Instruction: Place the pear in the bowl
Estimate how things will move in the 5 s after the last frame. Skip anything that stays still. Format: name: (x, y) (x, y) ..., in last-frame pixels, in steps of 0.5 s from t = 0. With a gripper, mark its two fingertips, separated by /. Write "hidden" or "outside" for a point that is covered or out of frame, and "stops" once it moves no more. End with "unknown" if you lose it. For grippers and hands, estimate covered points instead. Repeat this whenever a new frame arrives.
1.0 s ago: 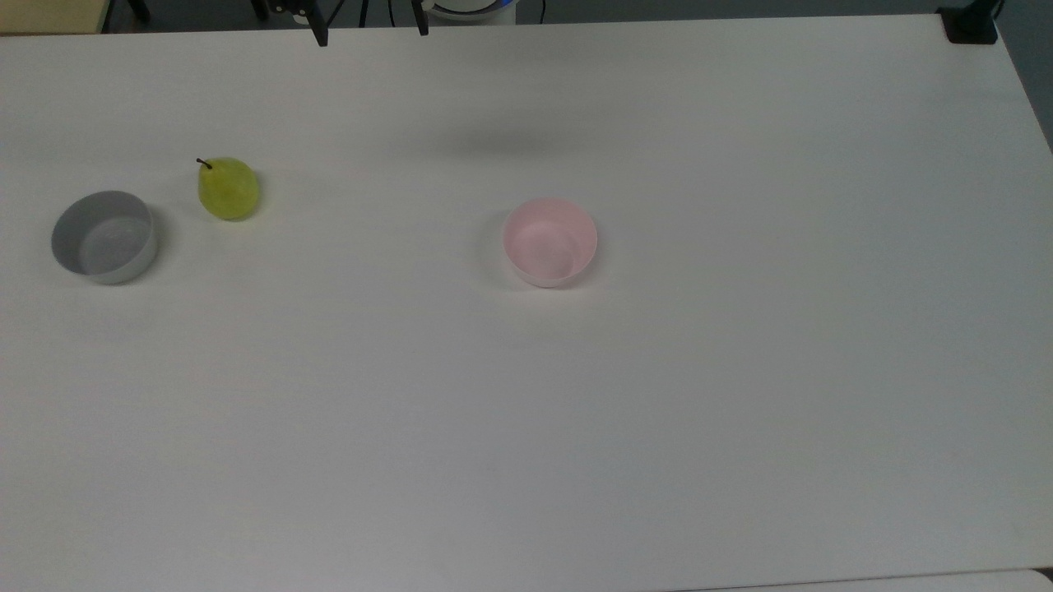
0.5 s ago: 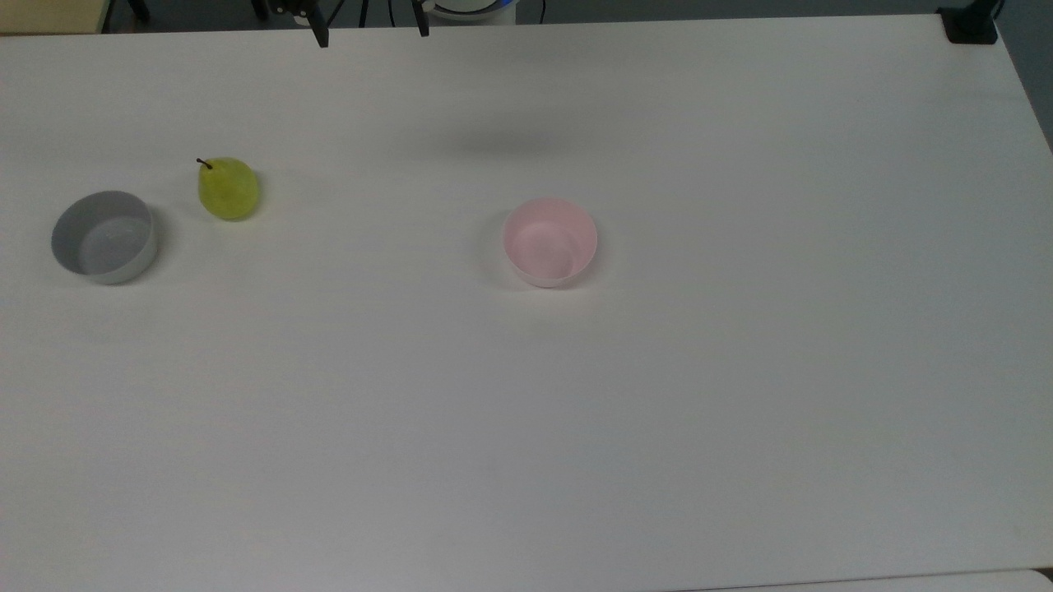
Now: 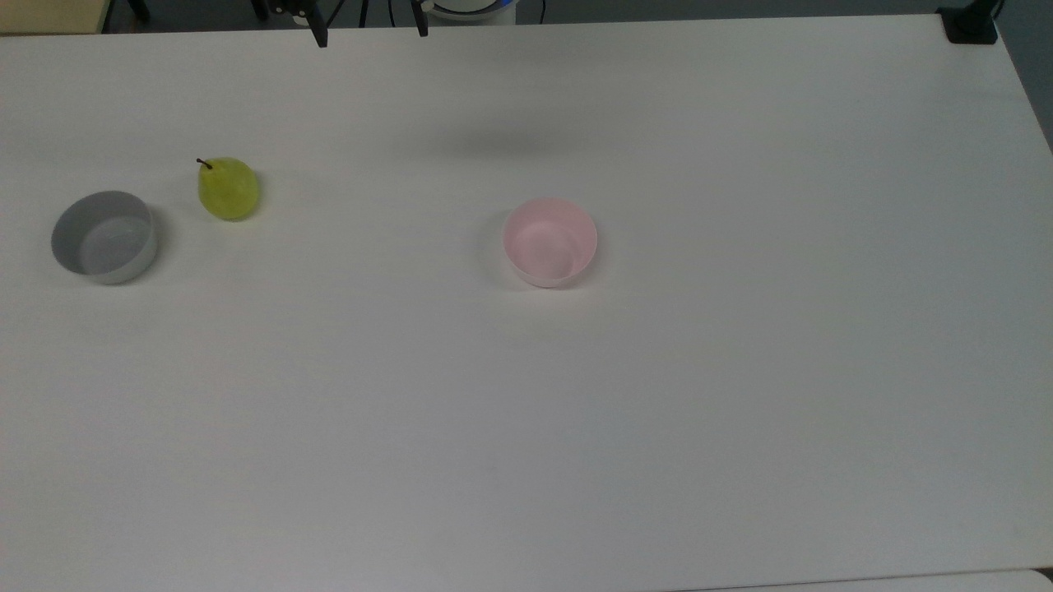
green pear: (229, 189) (229, 189) (229, 189) (229, 189) (229, 189) (229, 189) (229, 186) (232, 169) (240, 121) (258, 66) (339, 70)
gripper: (330, 41)/(424, 30) (267, 32)/(360, 10) (150, 15)/outside (138, 78)/(223, 67) (160, 135)/(237, 126) (180, 169)/(252, 160) (194, 188)/(254, 181) (208, 181)/(259, 176) (213, 130)/(270, 124) (217, 51)/(283, 40) (307, 70)/(375, 61)

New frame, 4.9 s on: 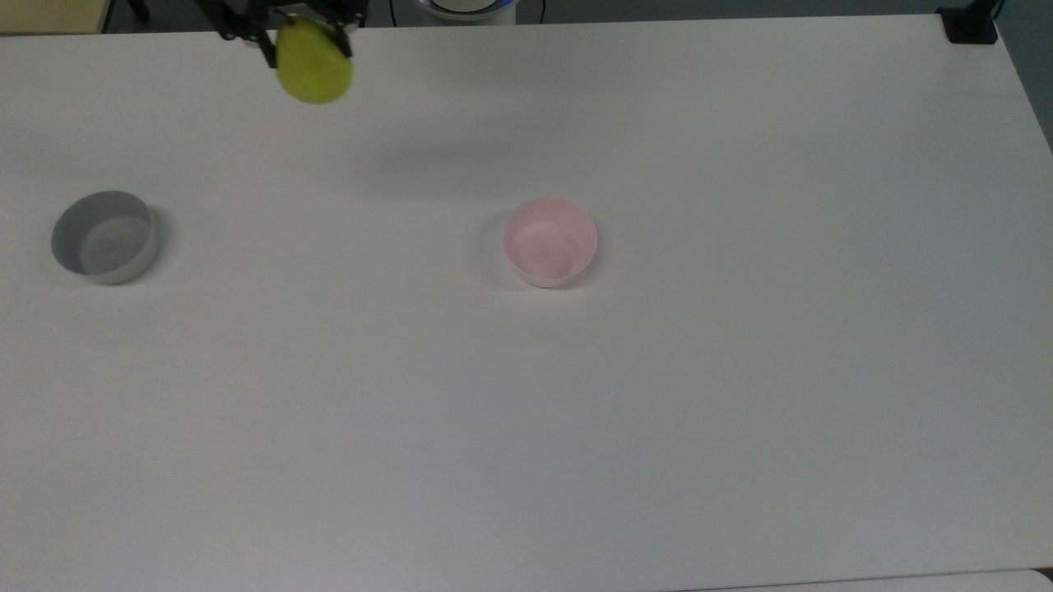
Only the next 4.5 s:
green pear: (313, 61) (440, 108) (513, 189) (551, 233) (554, 242) stops
gripper: (280, 63)/(348, 53) (410, 112)/(477, 101) (500, 213)/(558, 200) (535, 235)/(587, 221) (537, 246)/(587, 232) (521, 245)/(589, 229) (511, 222)/(588, 212) (442, 137)/(531, 133) (357, 24)/(452, 29) (348, 37)/(445, 30)

